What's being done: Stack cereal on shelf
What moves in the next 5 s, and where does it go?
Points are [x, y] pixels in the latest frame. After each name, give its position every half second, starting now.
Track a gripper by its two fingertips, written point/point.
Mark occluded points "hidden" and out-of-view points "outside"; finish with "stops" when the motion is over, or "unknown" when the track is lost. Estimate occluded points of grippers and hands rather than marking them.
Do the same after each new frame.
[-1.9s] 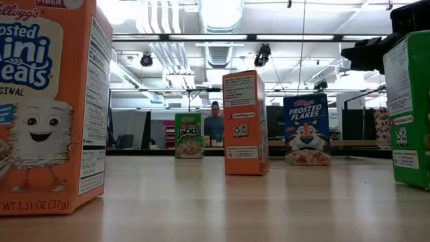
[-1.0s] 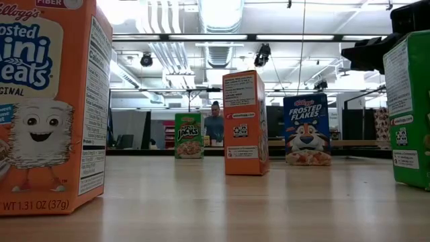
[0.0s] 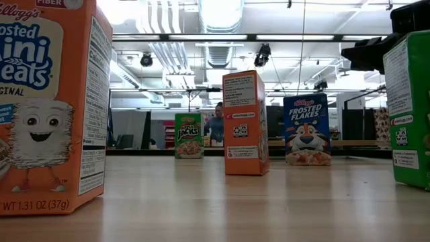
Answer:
robot's left gripper: [107, 51]/[107, 51] [107, 51]/[107, 51] [106, 23]/[106, 23] outside outside outside outside outside stops
robot's right gripper: [344, 67]/[343, 67] [343, 67]/[343, 67] [342, 48]/[341, 49] [328, 43]/[328, 44] [306, 51]/[306, 52] [282, 58]/[282, 58] [269, 67]/[269, 67] [282, 75]/[282, 75] [308, 70]/[308, 70] [306, 72]/[306, 74] [295, 74]/[295, 81]

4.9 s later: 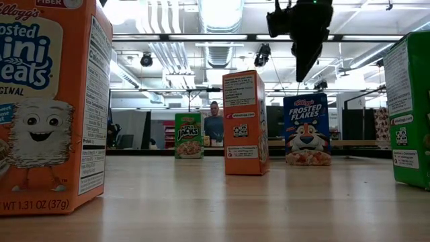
blue Frosted Flakes cereal box: [307, 130] [307, 130] [307, 130] [307, 130] [307, 130] [299, 110] [291, 91] hidden hidden hidden hidden
robot's right gripper: [300, 75]/[299, 82] [306, 70]/[295, 78] [300, 77]/[296, 80] [303, 92]/[302, 94] [303, 104]/[303, 104] [302, 102]/[302, 102] [292, 71]/[292, 74] [269, 38]/[270, 41] [256, 73]/[256, 74] [242, 101]/[242, 101] [239, 102]/[239, 102]

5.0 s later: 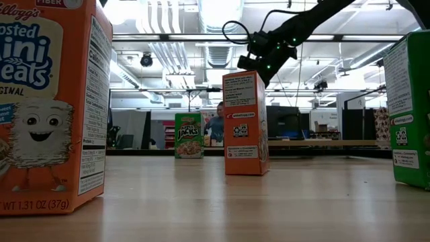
robot's left gripper: outside outside outside outside outside outside [145, 3]/[145, 3] outside [136, 62]/[136, 62] [78, 65]/[80, 64] [46, 86]/[68, 85]
robot's right gripper: [239, 102]/[239, 102] [242, 91]/[243, 91] [252, 83]/[252, 85] [247, 107]/[247, 107] [248, 108]/[248, 108] [254, 107]/[254, 107] [266, 66]/[266, 66] [282, 46]/[282, 46] [283, 46]/[283, 46] [282, 50]/[282, 50] [282, 49]/[282, 50]

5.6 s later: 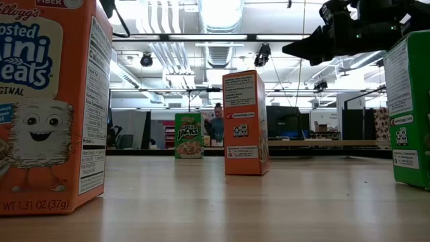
green Apple Jacks cereal box: hidden hidden [148, 65] [236, 30] [263, 67] [265, 102] hidden hidden hidden hidden hidden
robot's left gripper: [43, 106]/[63, 107] [51, 105]/[63, 105] [137, 49]/[145, 42] [219, 14]/[224, 9] [250, 50]/[257, 51] [257, 82]/[266, 83] [256, 83]/[265, 84] [245, 36]/[254, 34] [219, 24]/[226, 23] [194, 31]/[199, 30] [178, 30]/[181, 27]
robot's right gripper: [282, 49]/[282, 49] [283, 48]/[283, 48] [303, 19]/[303, 19] outside outside outside outside [318, 12]/[318, 12] [290, 39]/[290, 39] [265, 57]/[265, 57] [244, 62]/[244, 62]

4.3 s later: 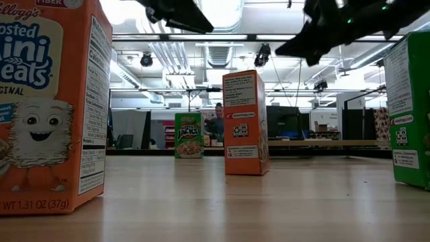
robot's left gripper: [206, 30]/[211, 29] [181, 30]/[184, 27] [177, 32]/[180, 30] stops
robot's right gripper: [274, 56]/[274, 56] [254, 61]/[254, 61] [237, 81]/[237, 81] [243, 93]/[243, 93] [251, 84]/[251, 84] [256, 73]/[256, 73] [252, 80]/[251, 82] [255, 84]/[247, 85] [251, 94]/[243, 94] [249, 100]/[239, 98] [261, 90]/[254, 90]

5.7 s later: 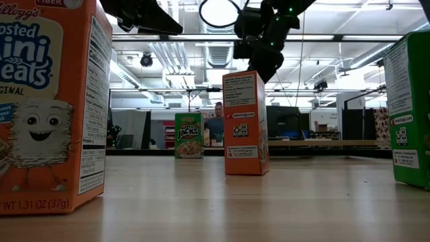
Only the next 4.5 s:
green Apple Jacks cereal box: hidden [256, 109] [261, 111] [270, 115] [279, 120] stops
robot's right gripper: [251, 97]/[248, 100] [250, 98]/[249, 99] [280, 96]/[278, 97] [284, 103]/[283, 104] [283, 107]/[281, 108] [285, 96]/[285, 97] [287, 73]/[287, 76] [294, 113]/[294, 113] [289, 110]/[289, 110] [287, 101]/[287, 101]

